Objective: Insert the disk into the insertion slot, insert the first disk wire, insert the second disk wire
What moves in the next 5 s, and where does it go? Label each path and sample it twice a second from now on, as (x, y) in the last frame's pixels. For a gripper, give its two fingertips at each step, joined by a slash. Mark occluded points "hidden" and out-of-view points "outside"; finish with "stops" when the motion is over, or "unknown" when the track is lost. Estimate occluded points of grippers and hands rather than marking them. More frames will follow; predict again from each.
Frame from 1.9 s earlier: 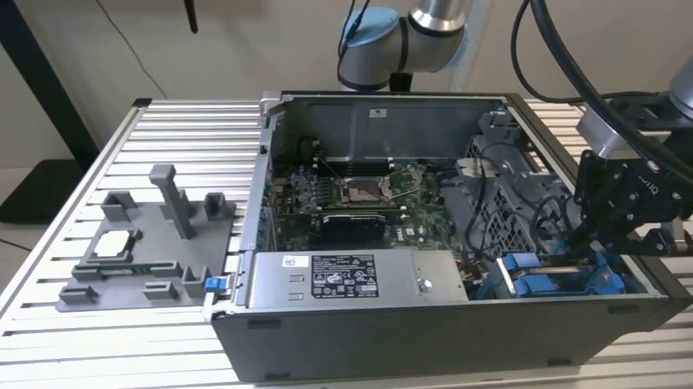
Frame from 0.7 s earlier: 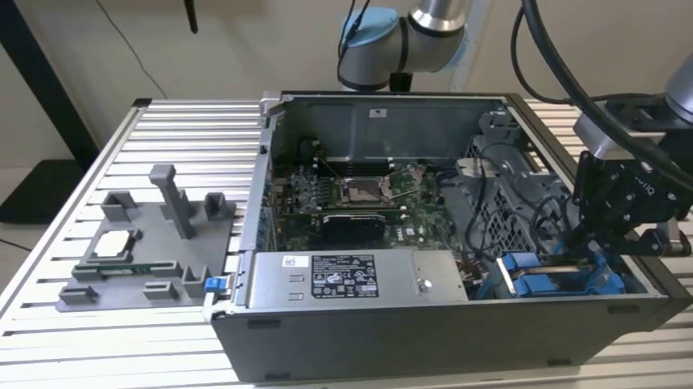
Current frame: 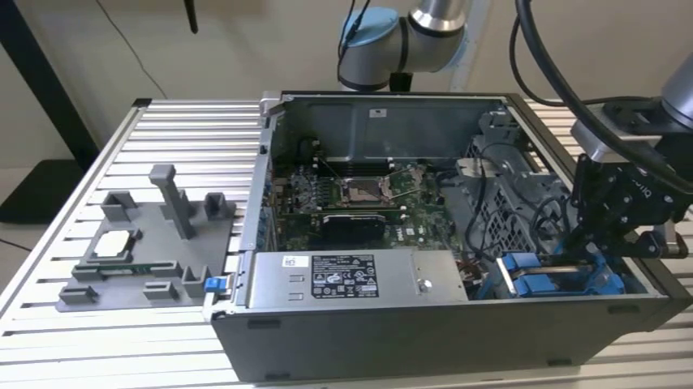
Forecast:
gripper: (575, 253)/(575, 253) (564, 214)/(605, 280) (569, 206)/(612, 273) (574, 199)/(618, 266) (578, 192)/(623, 259) (580, 188)/(627, 255) (582, 187)/(630, 253) (590, 185)/(638, 251) (596, 184)/(646, 249) (601, 181)/(651, 245) (605, 171)/(656, 234)

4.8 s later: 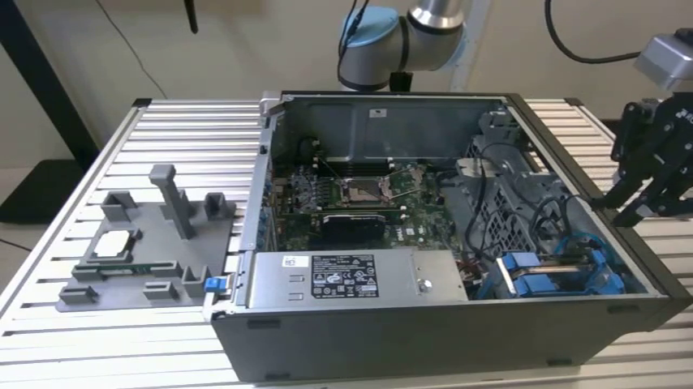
gripper: (604, 174)/(655, 238) (602, 166)/(652, 227) (595, 160)/(644, 218) (594, 162)/(644, 218) (592, 162)/(642, 217) (591, 163)/(641, 218) (591, 165)/(640, 220) (590, 167)/(638, 223) (589, 170)/(637, 225) (589, 171)/(637, 226) (605, 205)/(605, 205)

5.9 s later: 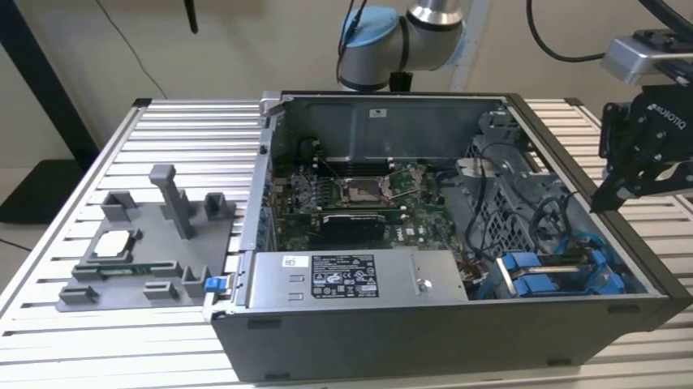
gripper: (607, 203)/(607, 203) (604, 201)/(604, 201) (599, 198)/(599, 198) (595, 196)/(595, 196) (585, 200)/(585, 200) (576, 204)/(576, 204) (573, 211)/(573, 211) (571, 218)/(571, 218) (573, 225)/(573, 225) (573, 228)/(573, 228) (573, 231)/(573, 231)

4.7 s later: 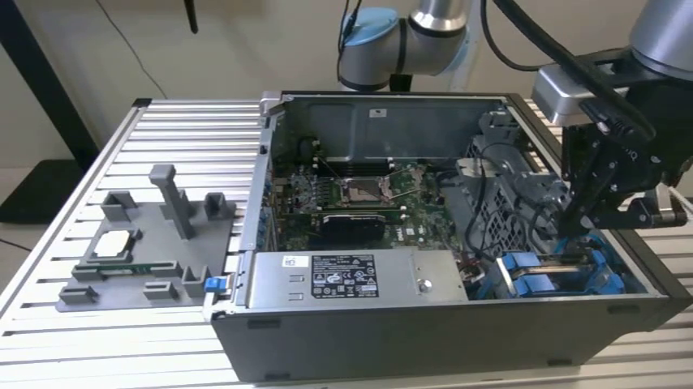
gripper: (573, 230)/(573, 230) (573, 231)/(573, 231) (572, 233)/(572, 233) (568, 237)/(568, 237) (567, 239)/(567, 239) (568, 241)/(568, 241) (568, 242)/(568, 242) (568, 243)/(568, 243) stops

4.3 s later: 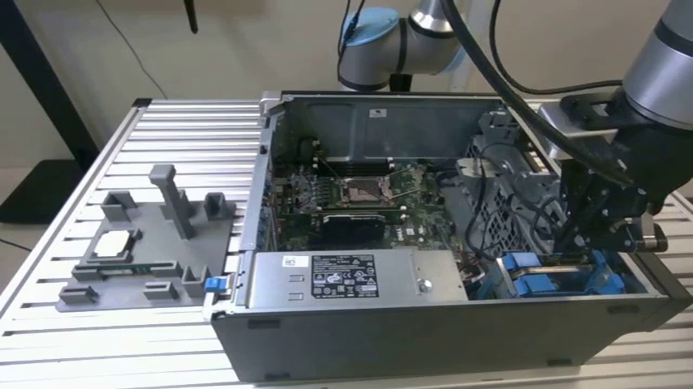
gripper: (569, 246)/(569, 246) (567, 247)/(567, 247) (568, 248)/(568, 248) (568, 249)/(568, 249) (568, 250)/(568, 250) (566, 252)/(566, 252) (564, 255)/(564, 255) (553, 218)/(588, 284) (552, 217)/(587, 284) (556, 210)/(593, 278) (563, 199)/(602, 267)

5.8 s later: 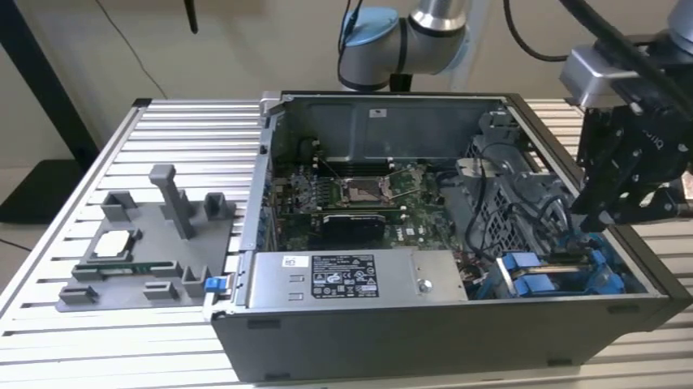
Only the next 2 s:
gripper: (574, 179)/(618, 248) (585, 162)/(633, 231) (594, 148)/(646, 217) stops

